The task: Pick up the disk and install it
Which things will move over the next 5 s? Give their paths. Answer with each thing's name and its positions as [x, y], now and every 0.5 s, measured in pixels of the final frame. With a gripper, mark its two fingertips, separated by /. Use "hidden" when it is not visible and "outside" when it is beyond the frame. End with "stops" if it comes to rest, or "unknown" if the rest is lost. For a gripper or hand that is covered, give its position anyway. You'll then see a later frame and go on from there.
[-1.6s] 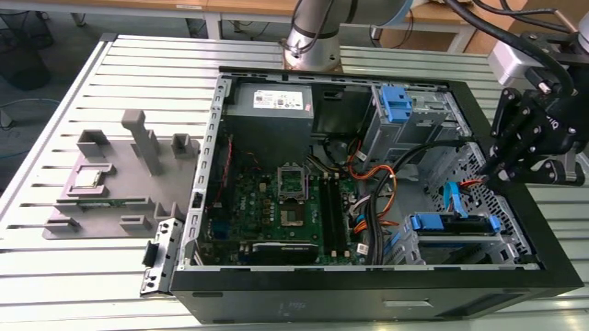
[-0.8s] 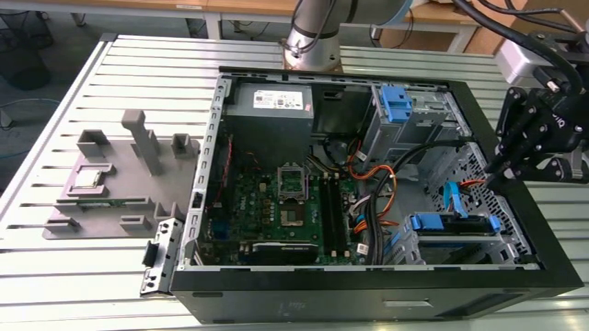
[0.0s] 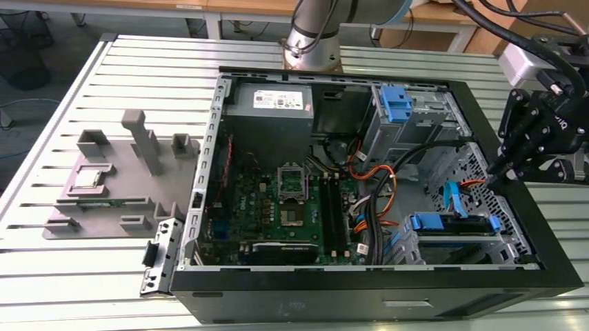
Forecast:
gripper: [494, 173]/[497, 181] [494, 173]/[497, 182] [493, 173]/[496, 182] [493, 173]/[496, 182] [495, 174]/[498, 182] [495, 175]/[498, 183] [494, 177]/[498, 185] [495, 179]/[498, 187] [495, 180]/[499, 189] [493, 181]/[496, 190] [487, 182]/[490, 191]

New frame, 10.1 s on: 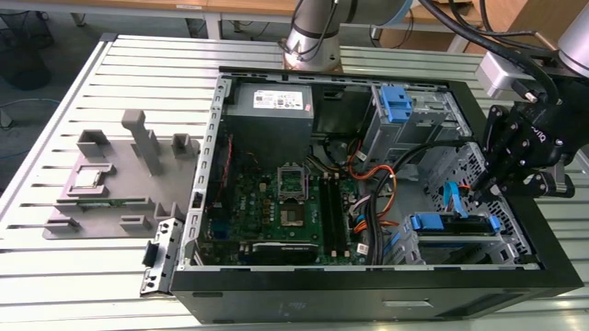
black SATA power connector: [474, 192] [474, 192] [474, 192] [474, 192] [474, 192] [474, 196] [475, 200] [475, 204] stops
gripper: [478, 190]/[482, 198] [478, 190]/[482, 198] [479, 190]/[482, 198] [479, 192]/[481, 196] [479, 192]/[481, 196] [480, 193]/[482, 197] [480, 198]/[482, 202] [480, 204]/[482, 208] stops

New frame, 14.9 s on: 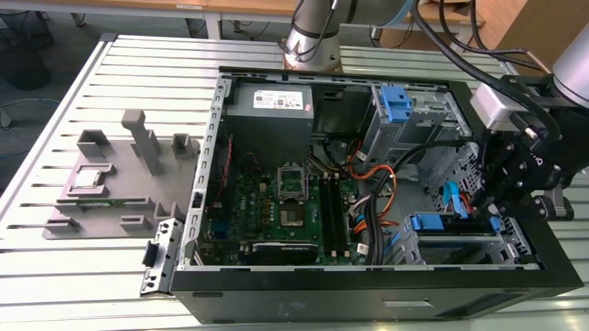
gripper: [475, 206]/[480, 215] [474, 204]/[479, 214] [473, 204]/[478, 213] [473, 204]/[478, 214] [473, 204]/[477, 214] [472, 205]/[476, 214] [472, 205]/[476, 214] [473, 204]/[477, 213] [476, 200]/[481, 210] [480, 197]/[485, 207] [482, 195]/[486, 205]

